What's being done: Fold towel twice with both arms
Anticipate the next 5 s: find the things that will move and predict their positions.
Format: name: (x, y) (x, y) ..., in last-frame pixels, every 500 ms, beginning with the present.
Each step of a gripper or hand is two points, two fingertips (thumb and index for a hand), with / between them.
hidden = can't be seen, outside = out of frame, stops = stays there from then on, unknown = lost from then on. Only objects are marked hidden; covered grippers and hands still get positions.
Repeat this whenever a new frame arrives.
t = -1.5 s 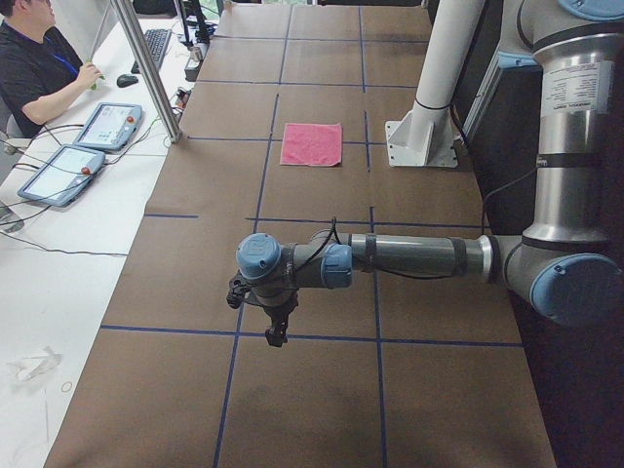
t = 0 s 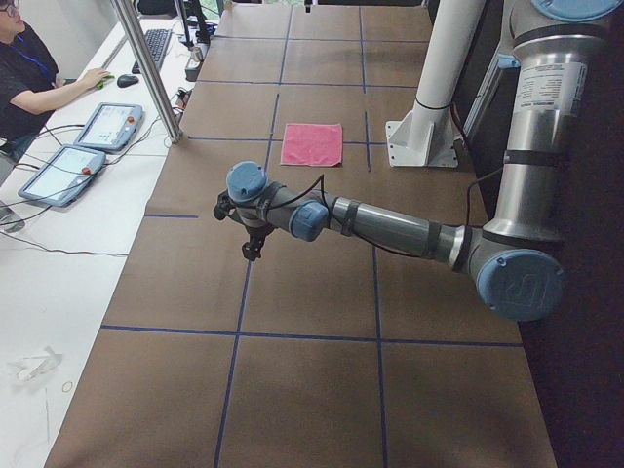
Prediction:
hand on the left: (102, 70)/(111, 74) (79, 88)/(85, 92) (57, 105)/(59, 110) outside outside outside outside outside (9, 130)/(11, 137) (11, 132)/(13, 140) (14, 136)/(18, 144)
robot's left gripper: (258, 256)/(274, 230) (294, 201)/(299, 178) (325, 167)/(324, 146) (345, 159)/(341, 142) (342, 161)/(338, 149) (340, 164)/(336, 154) (339, 167)/(336, 159) (338, 163)/(337, 162) stops
robot's right gripper: (307, 13)/(306, 6) (311, 37)/(313, 31) (318, 69)/(324, 62) (329, 97)/(337, 90) (330, 108)/(340, 101) (333, 116)/(342, 109) (335, 117)/(344, 110) (336, 118)/(345, 110) (337, 122)/(345, 115) (337, 125)/(344, 119) (336, 126)/(342, 122)

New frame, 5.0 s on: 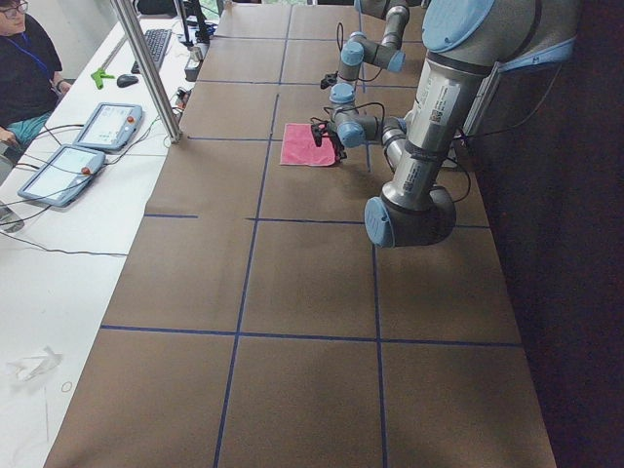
hand on the left: (14, 136)/(18, 144) (23, 133)/(27, 140) (32, 130)/(36, 137) (28, 134)/(33, 140) (23, 137)/(28, 143) (18, 137)/(21, 145) (13, 137)/(15, 146) stops
robot's left gripper: (338, 161)/(337, 161) (337, 161)/(337, 160) (339, 152)/(339, 152) (348, 130)/(348, 130) (336, 141)/(336, 141) (319, 151)/(319, 151) (308, 155)/(308, 155) (300, 158)/(298, 149) (313, 156)/(310, 138) (325, 162)/(321, 146) (325, 167)/(321, 153)
robot's right gripper: (336, 126)/(342, 122) (337, 126)/(340, 124) (339, 115)/(339, 115) (345, 101)/(345, 101) (338, 109)/(338, 109) (321, 118)/(321, 118) (312, 116)/(312, 116) (298, 119)/(304, 114) (290, 102)/(299, 91) (289, 74)/(294, 64) (293, 67)/(297, 57)

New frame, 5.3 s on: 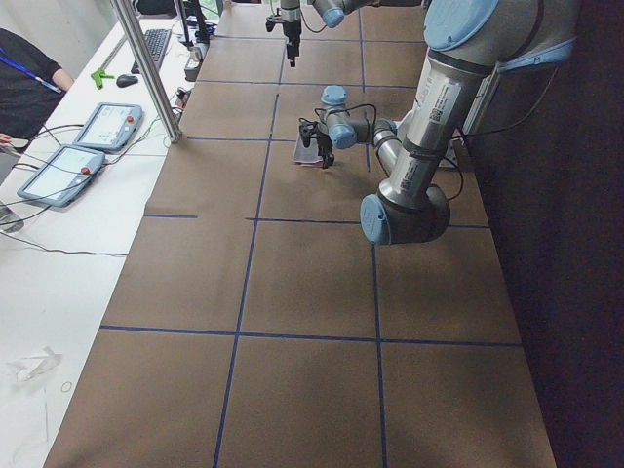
pink and grey towel: (311, 144) (311, 144) (311, 144) (311, 140) (311, 135) (311, 132) stops
hand on the left: (12, 137)/(14, 145) (12, 137)/(14, 145) (12, 137)/(14, 145) (12, 137)/(14, 145) (12, 137)/(14, 145) (12, 137)/(14, 145) (12, 137)/(14, 145) (13, 137)/(14, 145) (16, 137)/(14, 145) (38, 112)/(39, 121) (71, 76)/(77, 84)
robot's left gripper: (325, 169)/(321, 156) (326, 168)/(323, 160) (325, 163)/(325, 163) (322, 149)/(322, 148) (314, 125)/(314, 125) (316, 115)/(316, 115) (321, 115)/(320, 110) (313, 120)/(314, 105) (285, 152)/(292, 137) (252, 202)/(267, 184) (249, 274)/(265, 248)
robot's right gripper: (293, 67)/(297, 57) (293, 67)/(297, 57) (293, 67)/(297, 57) (295, 66)/(298, 55) (300, 62)/(302, 52) (300, 60)/(303, 50) (300, 60)/(302, 50) (298, 57)/(301, 46) (299, 35)/(298, 24) (316, 8)/outside outside

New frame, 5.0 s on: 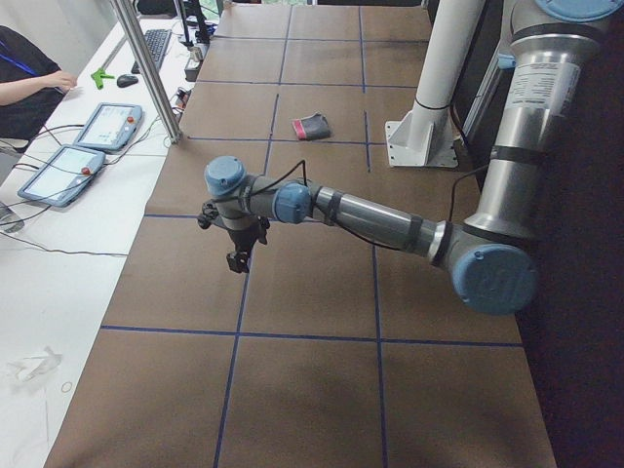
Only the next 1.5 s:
hand on the left: (71, 76)/(77, 84) (102, 70)/(108, 79) stops
robot's left gripper: (249, 274)/(265, 248) (274, 318)/(285, 286) (280, 325)/(290, 292) (280, 329)/(290, 296)

